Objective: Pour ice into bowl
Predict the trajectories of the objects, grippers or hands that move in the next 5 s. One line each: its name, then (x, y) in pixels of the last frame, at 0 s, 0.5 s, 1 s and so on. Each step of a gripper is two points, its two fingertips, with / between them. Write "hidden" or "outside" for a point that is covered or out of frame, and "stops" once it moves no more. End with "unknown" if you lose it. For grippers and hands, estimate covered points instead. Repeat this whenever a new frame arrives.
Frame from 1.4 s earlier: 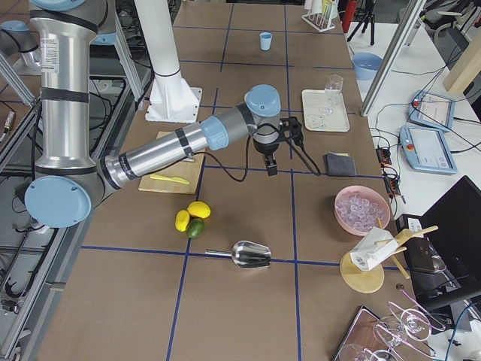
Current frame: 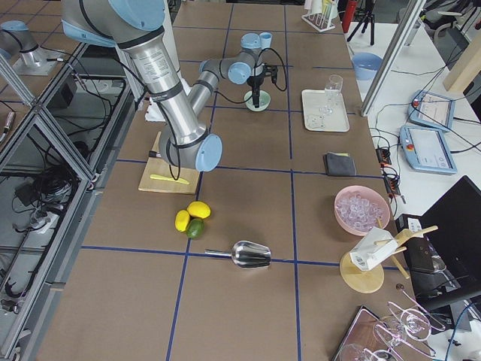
pale green bowl: (257, 100) (257, 100) (257, 100) (258, 99) (261, 97) (265, 95) (264, 122) (261, 151) (258, 179) (256, 193) (256, 194)
robot's right gripper: (257, 95)/(257, 108) (257, 100)/(256, 112) (257, 104)/(256, 113) (256, 108)/(256, 109) (259, 98)/(259, 98) (265, 101)/(265, 101) (267, 131)/(267, 132) (259, 170)/(260, 170) (261, 197)/(261, 198) (259, 208)/(260, 209) (263, 204)/(265, 212)

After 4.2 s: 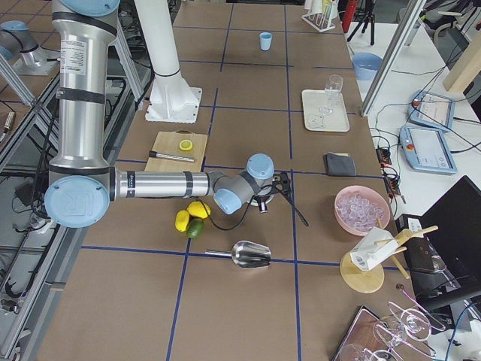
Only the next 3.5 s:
robot's right gripper: (260, 204)/(261, 205) (260, 209)/(260, 210) (268, 199)/(270, 216) (269, 217)/(274, 240) (260, 241)/(264, 268) (248, 252)/(249, 280) stops

